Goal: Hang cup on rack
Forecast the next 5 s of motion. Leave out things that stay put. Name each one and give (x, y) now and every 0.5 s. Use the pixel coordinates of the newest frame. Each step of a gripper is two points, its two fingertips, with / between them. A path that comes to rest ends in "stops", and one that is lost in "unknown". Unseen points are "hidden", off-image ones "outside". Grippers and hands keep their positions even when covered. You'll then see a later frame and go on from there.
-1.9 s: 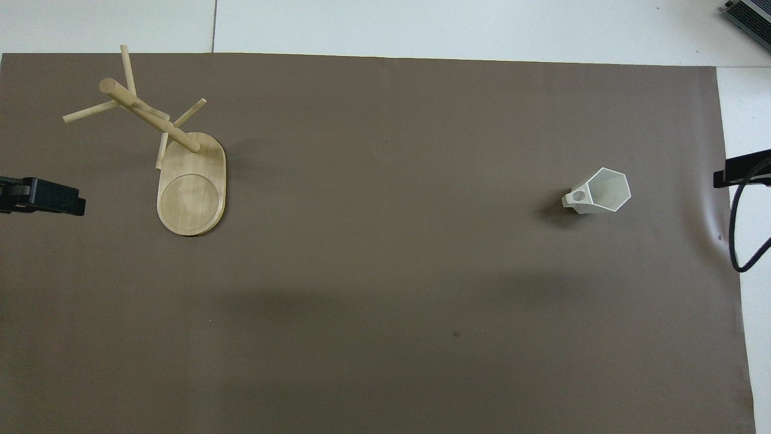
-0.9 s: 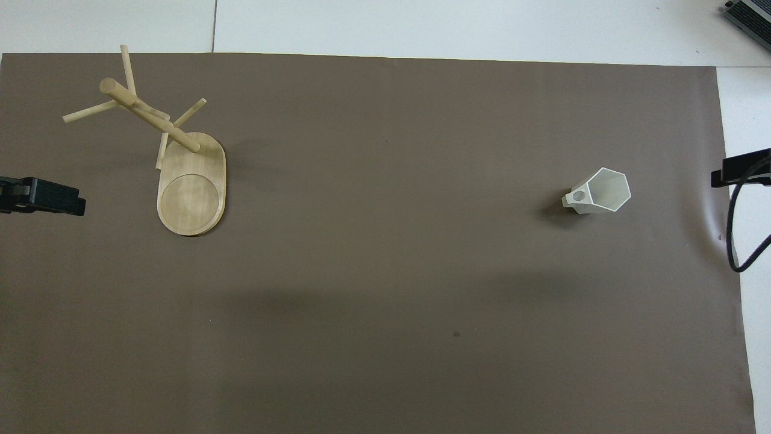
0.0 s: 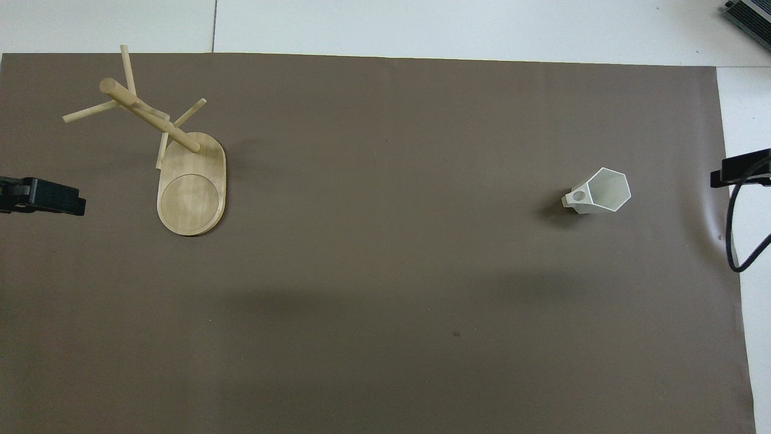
robot's right gripper: outside/(717, 180) outside/(716, 180) outside/(715, 182) (767, 179)/(706, 172) (737, 177)/(681, 171) (689, 170)/(639, 166) (661, 171)/(614, 168) (652, 177)/(606, 175) (647, 186)/(603, 184) (647, 194)/(607, 191) (645, 194)/(611, 192)

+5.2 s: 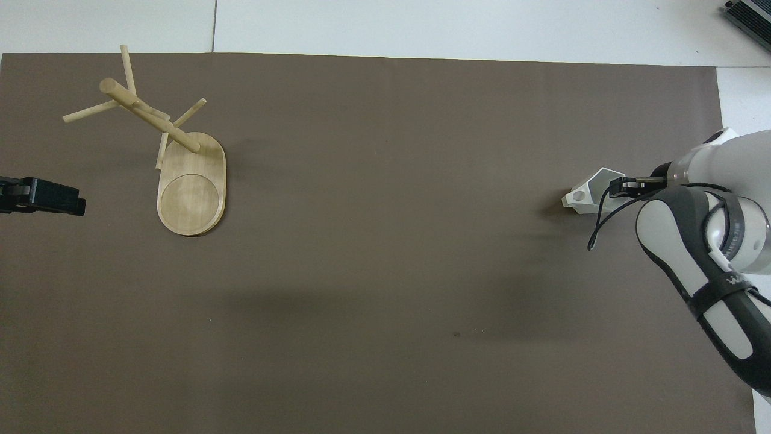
white hexagonal cup: (599, 192) (599, 192) (601, 190) (602, 189) (603, 189) (604, 186) (609, 170) (579, 159) (523, 155) (450, 160) (387, 167)
robot's left gripper: (77, 206)/(7, 205) (77, 206)/(7, 205) (77, 206)/(7, 205) (77, 206)/(7, 205) (77, 206)/(7, 205) (87, 210)/(18, 207) (109, 249)/(42, 252) (194, 257)/(141, 293) (234, 213)/(211, 275) (231, 186)/(225, 253) (245, 159)/(250, 220)
robot's right gripper: (642, 195)/(611, 192) (633, 194)/(613, 193) (625, 194)/(620, 193) (624, 193)/(621, 193) (624, 193)/(621, 193) (626, 190)/(623, 190) (635, 175)/(632, 175) (611, 164)/(608, 164) (547, 164)/(545, 164) (481, 165)/(479, 164) (419, 180)/(417, 179)

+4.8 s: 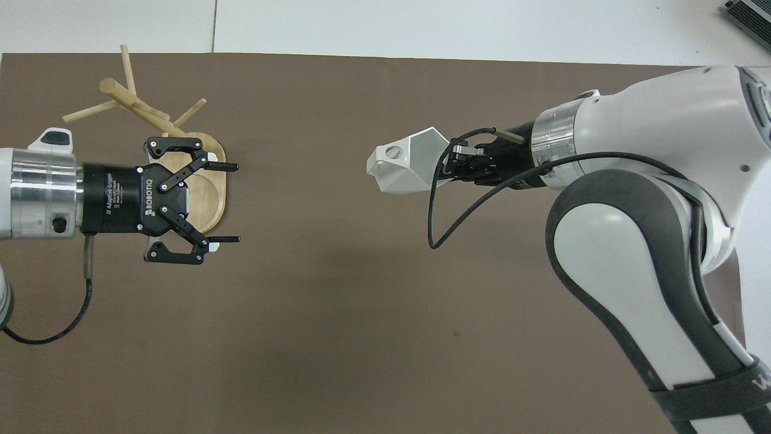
white hexagonal cup: (411, 163) (365, 172) (332, 177) (317, 180) (317, 180) (314, 180) (300, 181) (272, 169) (244, 147) (220, 136) (204, 130)
robot's left gripper: (234, 168)/(236, 234) (268, 153)/(275, 212) (297, 157)/(305, 217) (300, 159)/(307, 217) (306, 168)/(311, 212) (304, 168)/(310, 212) (289, 176)/(296, 217) (252, 166)/(268, 199) (227, 155)/(251, 181) (203, 150)/(230, 171) (188, 146)/(217, 163)
robot's right gripper: (441, 173)/(438, 172) (398, 185)/(395, 184) (352, 194)/(349, 193) (352, 194)/(349, 193) (354, 194)/(351, 193) (376, 201)/(336, 183) (384, 200)/(337, 179) (405, 191)/(356, 174) (456, 164)/(405, 159) (496, 142)/(447, 144) (548, 120)/(502, 131)

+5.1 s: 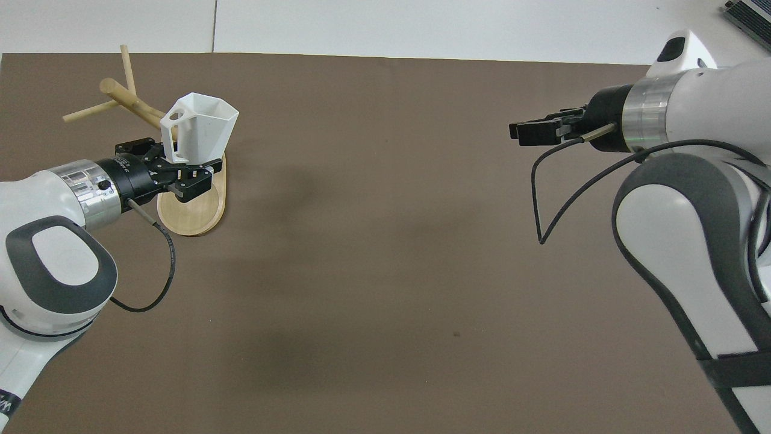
white hexagonal cup: (201, 129) (198, 126) (194, 122) (189, 119) (180, 114) (176, 114) (176, 121) stops
robot's left gripper: (185, 144)/(215, 161) (183, 142)/(214, 156) (181, 140)/(213, 153) (178, 137)/(210, 148) (172, 135)/(204, 142) (168, 134)/(200, 139) (155, 132)/(198, 138) (141, 131)/(185, 136) (104, 125)/(152, 144) (62, 119)/(107, 160) (55, 134)/(77, 190)
robot's right gripper: (562, 116)/(515, 130) (619, 118)/(569, 138) (673, 133)/(620, 150) (701, 157)/(649, 171) (727, 178)/(671, 189) (740, 193)/(682, 199) (746, 205)/(686, 209) (750, 215)/(689, 212) stops

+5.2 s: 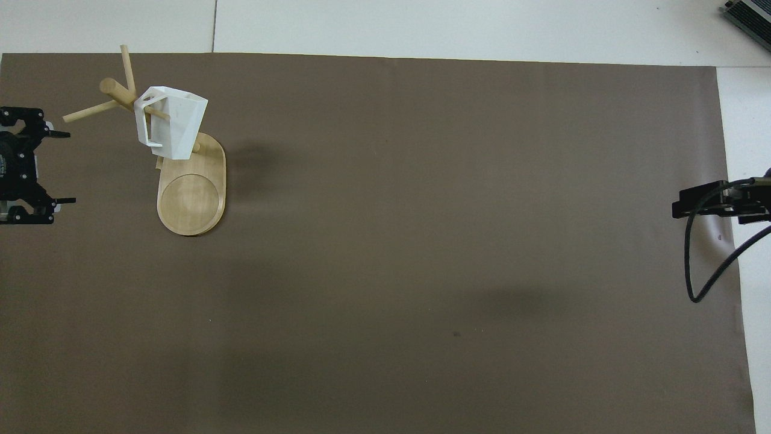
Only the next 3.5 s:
robot's left gripper: (60, 136)/(64, 197) (82, 155)/(40, 195) (65, 189)/outside (59, 205)/outside (69, 206)/outside stops
robot's right gripper: (740, 216)/(678, 210) (761, 220)/(700, 211) stops

